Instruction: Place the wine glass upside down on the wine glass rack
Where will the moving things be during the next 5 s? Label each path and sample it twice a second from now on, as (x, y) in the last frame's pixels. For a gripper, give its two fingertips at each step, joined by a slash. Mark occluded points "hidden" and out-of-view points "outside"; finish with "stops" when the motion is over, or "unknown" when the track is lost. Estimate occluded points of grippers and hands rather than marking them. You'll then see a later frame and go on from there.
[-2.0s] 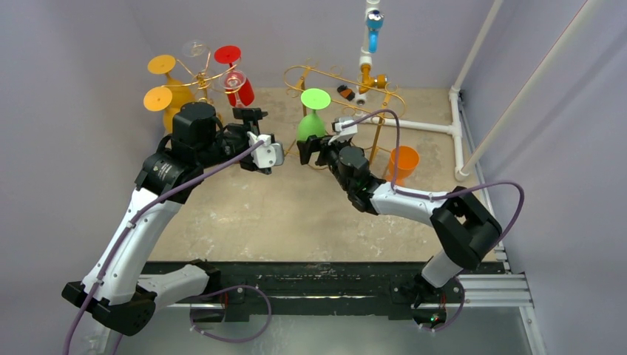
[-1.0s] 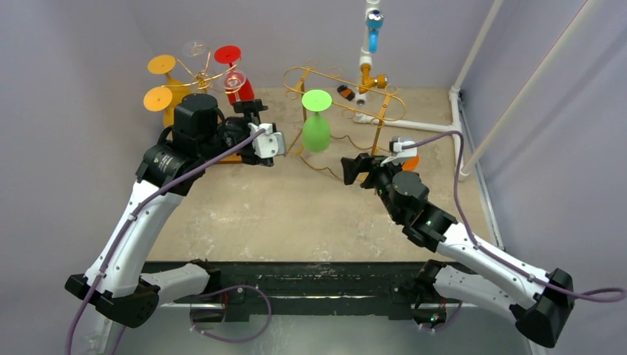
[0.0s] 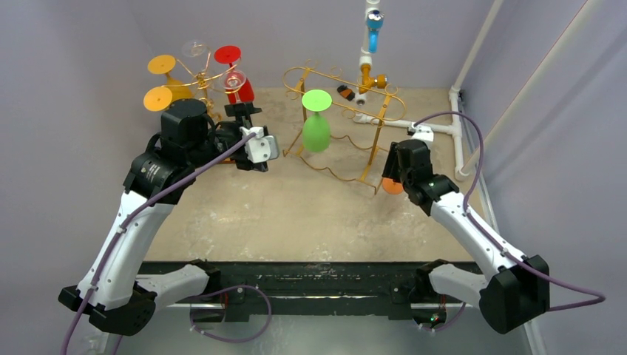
orange wine glass: (401, 166) (413, 168) (459, 150) (407, 112) (359, 98) (329, 126) (299, 154) (286, 169) (296, 167) (305, 164) (327, 157)
robot's left gripper: (261, 110)/(270, 146) (262, 112)/(270, 148) (270, 140)/(280, 176) (291, 106)/(304, 141) (306, 99)/(319, 127) (313, 91)/(314, 93) (281, 96)/(282, 100) (274, 130)/(275, 133) (272, 134)/(273, 137) (271, 122)/(273, 155) (264, 135)/(270, 176)
robot's right gripper: (388, 165)/(406, 169) (405, 165)/(406, 165) (458, 146)/(459, 146) (413, 113)/(413, 113) (369, 97)/(369, 96) (351, 100)/(351, 100) (342, 141)/(357, 126) (289, 182)/(298, 162) (272, 197)/(285, 174) (278, 198)/(290, 181) (317, 181)/(335, 170)

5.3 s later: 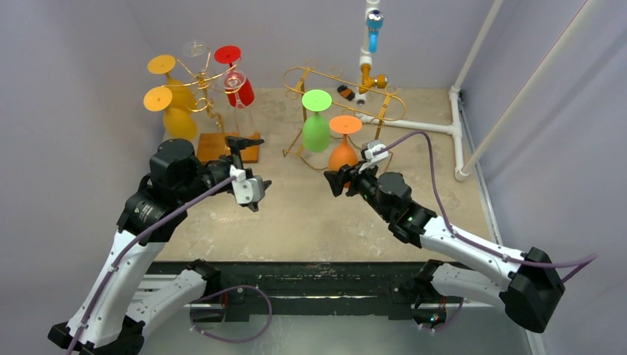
orange wine glass: (344, 151) (344, 143) (344, 136) (345, 139) (349, 136) (348, 127) (346, 131) stops
robot's left gripper: (264, 141)/(272, 181) (265, 142)/(273, 182) (265, 143)/(273, 183) (265, 151)/(274, 189) (263, 172)/(276, 203) (263, 169)/(277, 200) (246, 169)/(265, 192) (223, 187)/(245, 205) (221, 174)/(246, 183) (215, 170)/(242, 174) (215, 178)/(241, 181)
robot's right gripper: (326, 172)/(345, 164) (327, 162)/(347, 155) (326, 156)/(345, 151) (323, 158)/(348, 151) (339, 169)/(364, 164) (333, 177)/(358, 174) (345, 178)/(370, 177) (383, 175)/(409, 186) (411, 162)/(437, 176) (419, 159)/(444, 172) (407, 157)/(435, 164)

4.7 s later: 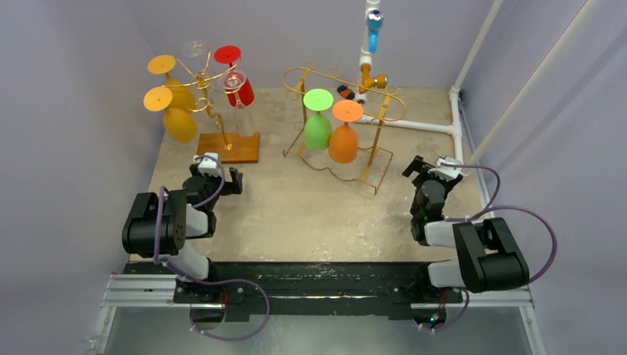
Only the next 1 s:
robot's right gripper: (416, 157)/(442, 168) (408, 150)/(435, 158) (408, 151)/(436, 158)

